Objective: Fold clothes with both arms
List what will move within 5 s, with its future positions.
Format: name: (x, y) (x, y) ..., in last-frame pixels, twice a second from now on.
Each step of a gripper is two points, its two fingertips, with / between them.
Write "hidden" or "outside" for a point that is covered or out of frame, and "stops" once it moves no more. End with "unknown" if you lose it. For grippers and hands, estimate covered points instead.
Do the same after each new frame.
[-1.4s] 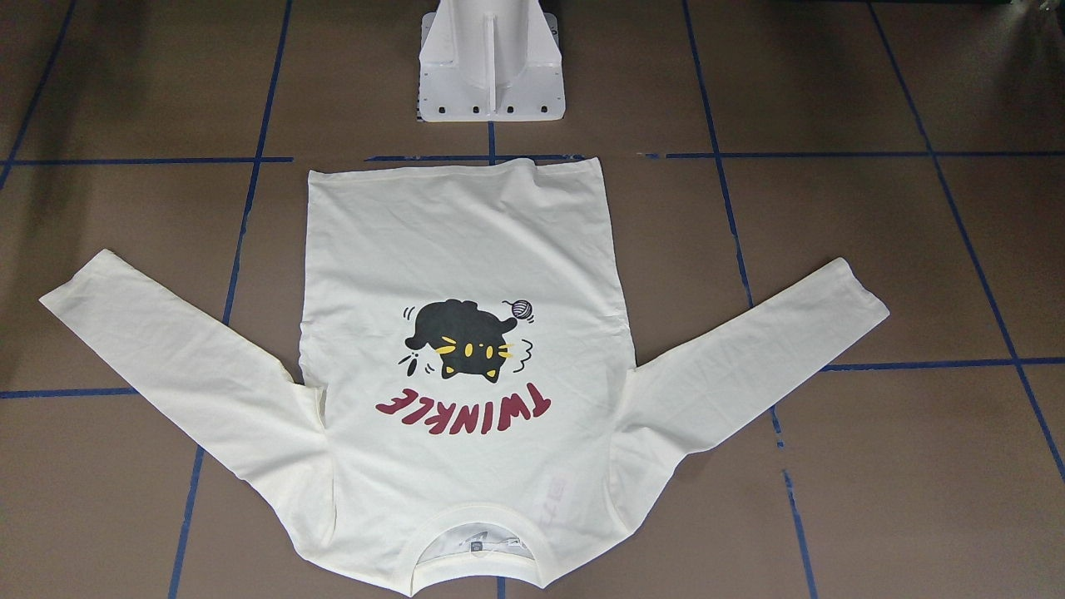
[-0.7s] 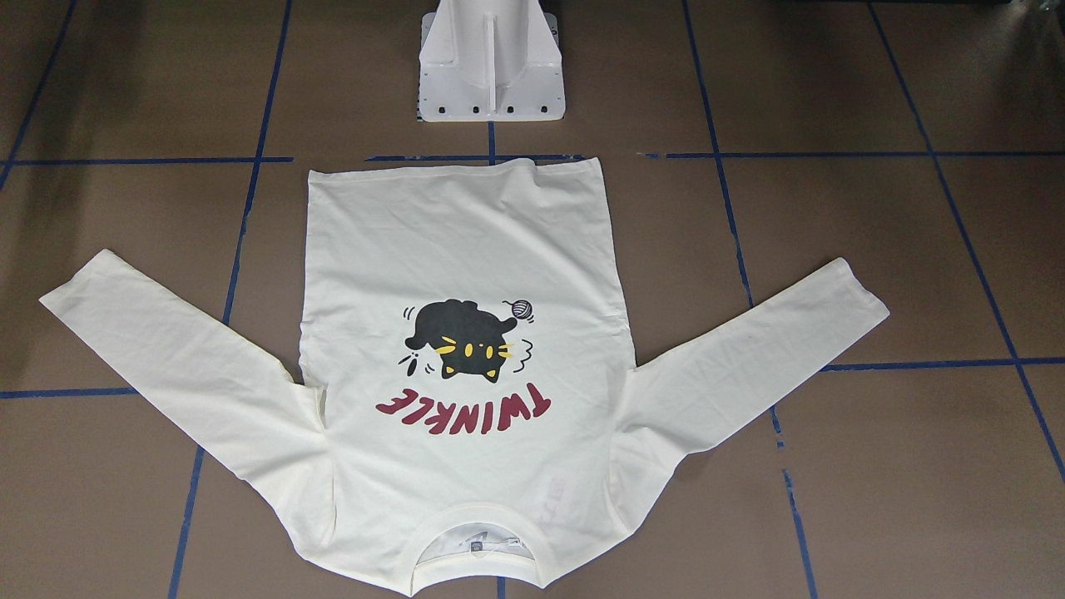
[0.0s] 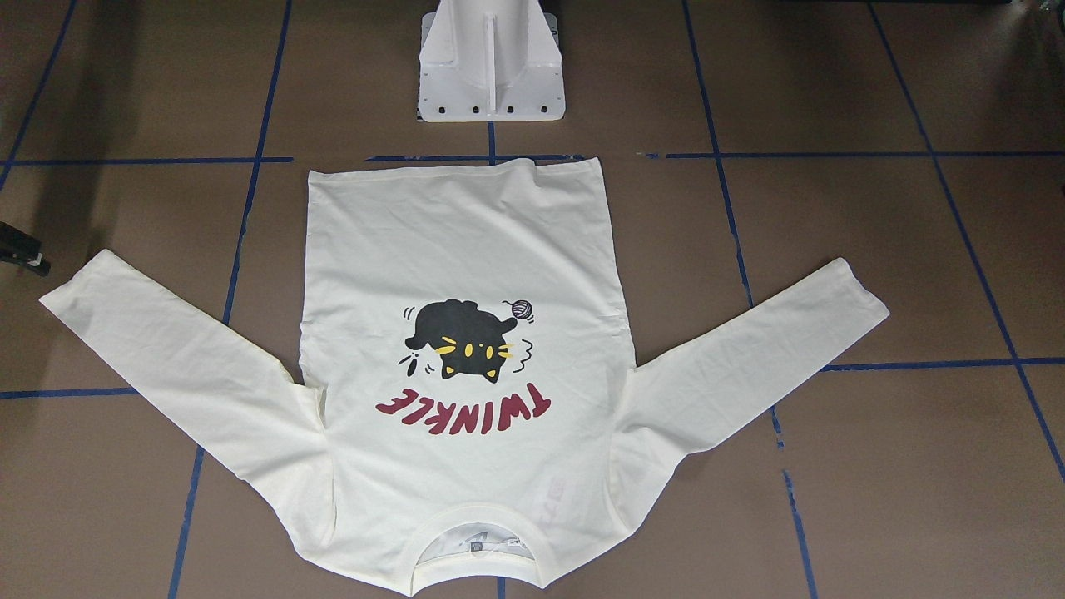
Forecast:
white long-sleeve shirt: (463, 371) (463, 371) (463, 371) (464, 371) (467, 372) (470, 372) (479, 372) (498, 371) stops
robot's left gripper: outside outside outside outside outside outside outside outside outside/(1048, 195) (1016, 253)/(962, 238) (944, 296)/(893, 291)
robot's right gripper: (42, 271)/outside (56, 291)/(11, 292) (65, 294)/(24, 295) (66, 298)/(30, 298) (53, 297)/(51, 297) (117, 295)/(116, 295) (365, 313)/(365, 313) (609, 312)/(609, 312) (663, 313)/(653, 313) (604, 307)/(541, 304) (350, 304)/(289, 298)

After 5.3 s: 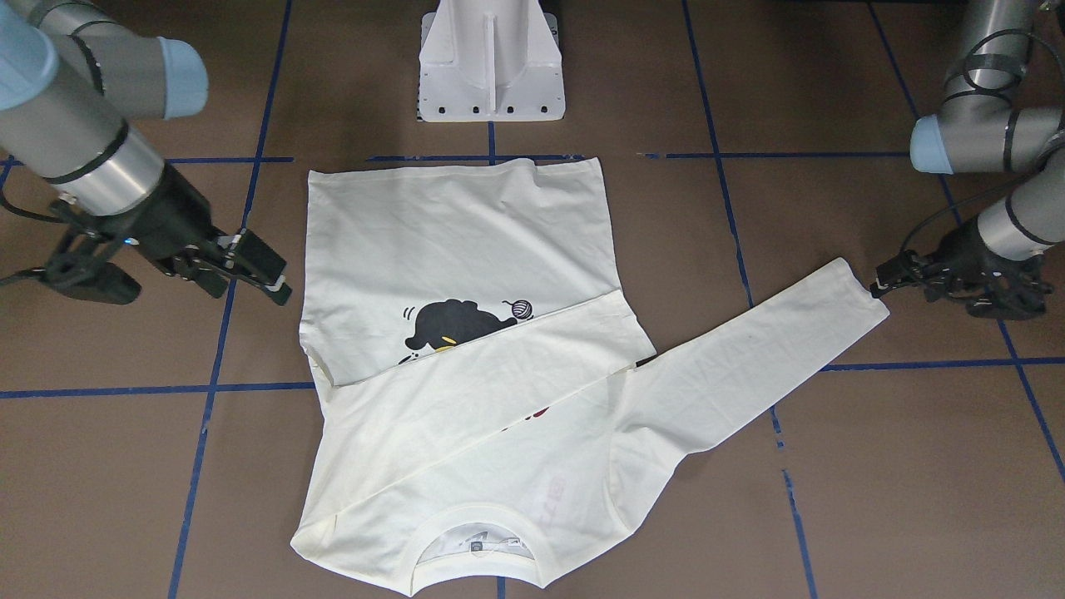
white long-sleeve shirt: (499, 371) (499, 371) (499, 371) (499, 371) (499, 371) (496, 371) (493, 371) (489, 371) (477, 373) stops
robot's left gripper: (911, 299)/(861, 295) (899, 302)/(855, 299) (885, 307)/(862, 305) (887, 308)/(863, 307) (890, 311)/(868, 310) (876, 311)/(875, 311) (835, 298)/(834, 298) (671, 276)/(670, 276) (464, 306)/(462, 306) (357, 352)/(356, 352) (329, 354)/(328, 354)
robot's right gripper: (247, 299)/(188, 293) (218, 296)/(159, 290) (216, 296)/(157, 290) (216, 296)/(157, 290) (216, 295)/(157, 289) (213, 293)/(155, 287) (160, 291)/(102, 286) (32, 277)/outside (2, 252)/outside outside outside

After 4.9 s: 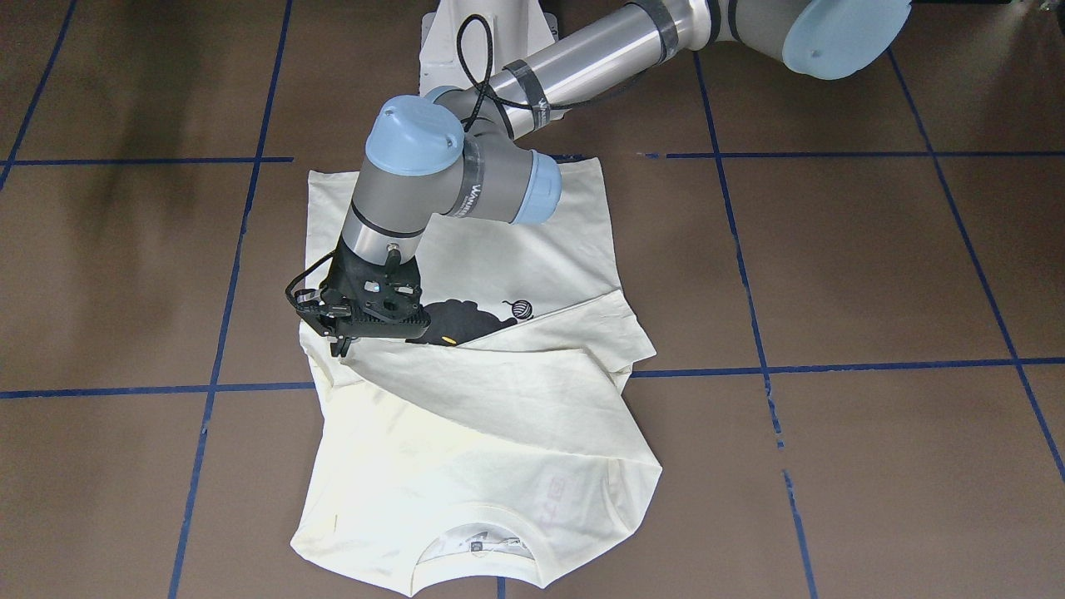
robot's left gripper: (336, 353)/(335, 353) (300, 347)/(297, 347) (297, 323)/(235, 319) (393, 304)/(332, 300) (529, 278)/(472, 270) (569, 287)/(514, 281) (581, 293)/(527, 286) (582, 295)/(527, 288) (585, 296)/(531, 289) (589, 295)/(534, 288) (610, 245)/(563, 243)
robot's right gripper: outside outside outside (87, 237)/(31, 233) (265, 218)/(221, 209) (327, 190)/(291, 180) (325, 184)/(289, 172) (323, 183)/(299, 175) (324, 184)/(302, 177) (319, 182)/(316, 181) (325, 160)/(324, 160)

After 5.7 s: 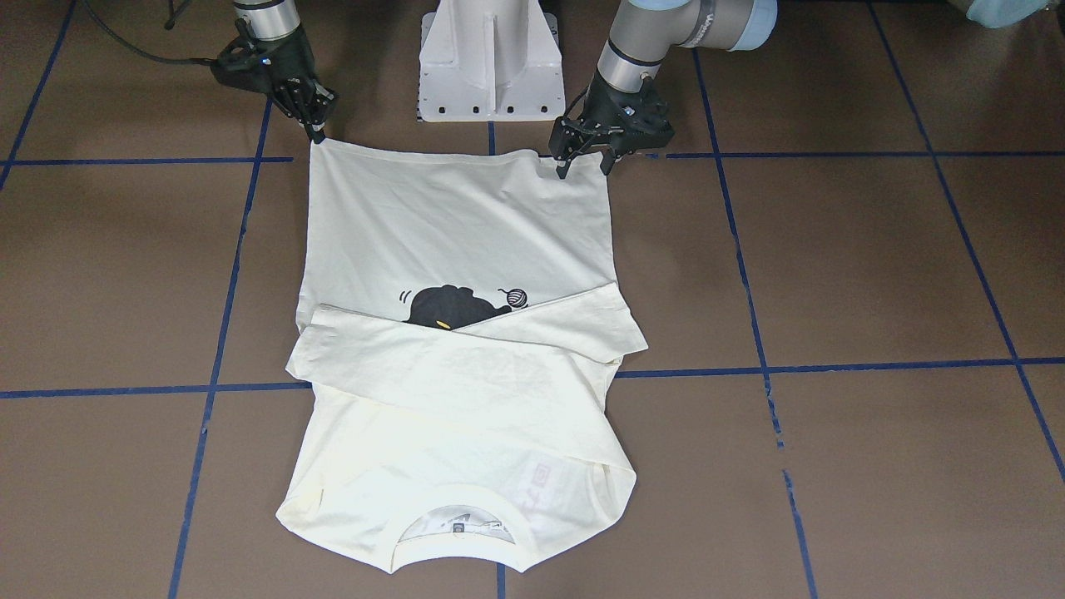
white long-sleeve shirt: (461, 356) (460, 355) (460, 353) (459, 353) (459, 353) (459, 351) (458, 338) (455, 323) (453, 312) (453, 341) (453, 369)
robot's left gripper: (601, 175)/(560, 178) (623, 161)/(585, 171) (612, 148)/(583, 159) (605, 147)/(580, 156) (605, 152)/(586, 159) (595, 154)/(595, 154) (591, 127)/(591, 128) (574, 81)/(574, 81) (594, 151)/(594, 151) (615, 261)/(615, 261) (616, 353)/(615, 353)
robot's right gripper: (320, 145)/(319, 145) (322, 143)/(321, 143) (323, 142)/(322, 142) (325, 141)/(324, 141) (325, 142)/(324, 141) (324, 142)/(323, 142) (319, 132)/(318, 132) (307, 103)/(306, 103) (323, 175)/(322, 175) (304, 303)/(303, 303) (270, 394)/(269, 394)

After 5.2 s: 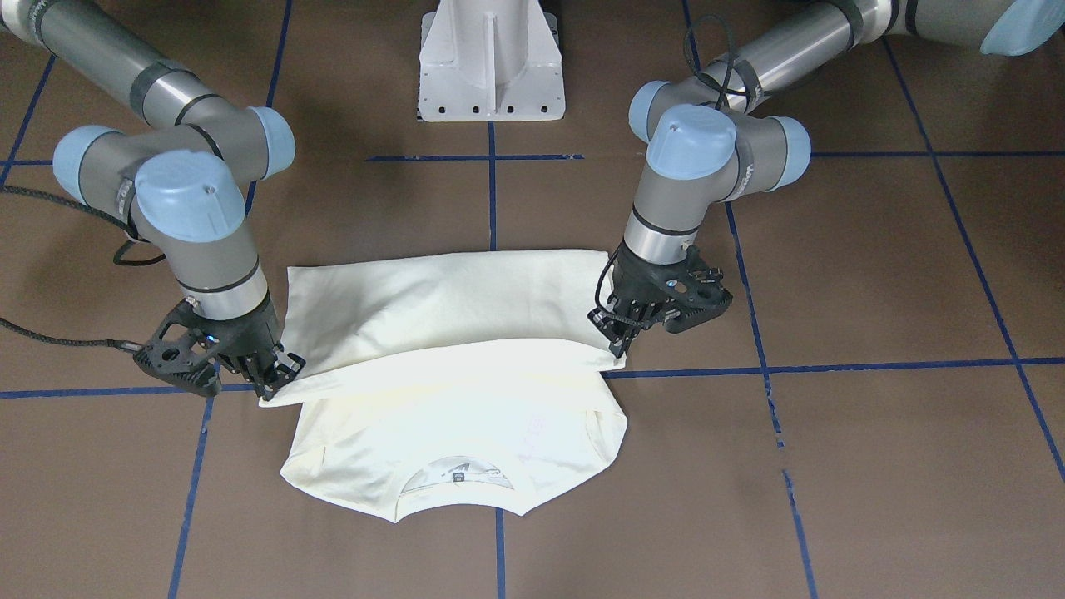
white long-sleeve shirt: (453, 379) (453, 383) (454, 388) (454, 389) (454, 389) (454, 389) (454, 389) (454, 389) (436, 366) (408, 331) (394, 292)
robot's left gripper: (613, 372)/(612, 372) (620, 400)/(619, 400) (630, 403)/(630, 403) (646, 403)/(631, 407) (666, 395)/(632, 405) (663, 388)/(628, 397) (665, 386)/(630, 396) (665, 386)/(630, 396) (667, 384)/(632, 393) (660, 372)/(625, 380) (637, 323)/(603, 327)
robot's right gripper: (268, 413)/(267, 413) (260, 439)/(259, 439) (263, 443)/(262, 442) (270, 444)/(269, 443) (293, 445)/(272, 437) (291, 345)/(264, 335) (296, 308)/(268, 296) (303, 306)/(279, 293) (296, 297)/(295, 297) (302, 189)/(301, 188) (331, 90)/(329, 90)

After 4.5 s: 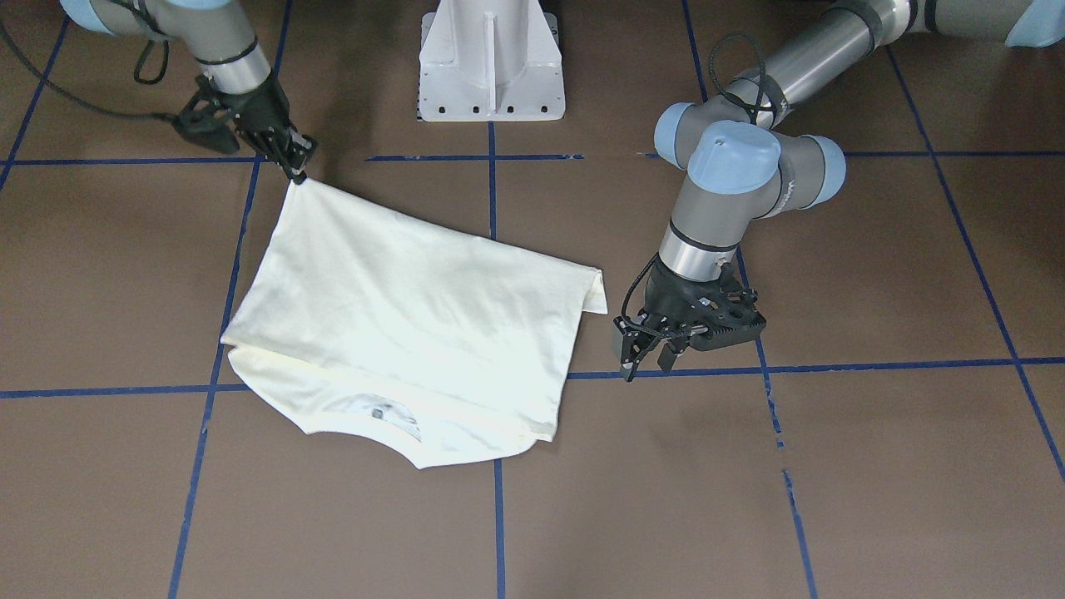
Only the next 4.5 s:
white long-sleeve shirt: (408, 331) (394, 293) (381, 258) (382, 259) (383, 259) (389, 262) (438, 289) (456, 307) (462, 322) (469, 337)
robot's left gripper: (660, 372)/(625, 380) (637, 323)/(603, 327) (578, 249)/(545, 255) (563, 237)/(534, 243) (562, 254)/(541, 259) (558, 265)/(556, 265) (596, 336)/(594, 336) (582, 456)/(580, 457) (592, 391)/(560, 396) (605, 362)/(572, 365)
robot's right gripper: (301, 190)/(301, 190) (331, 90)/(329, 90) (315, 132)/(281, 119) (287, 167)/(246, 148) (285, 170)/(244, 151) (285, 173)/(244, 153) (288, 172)/(247, 153) (306, 173)/(266, 156) (372, 206)/(331, 188) (422, 213)/(382, 194)

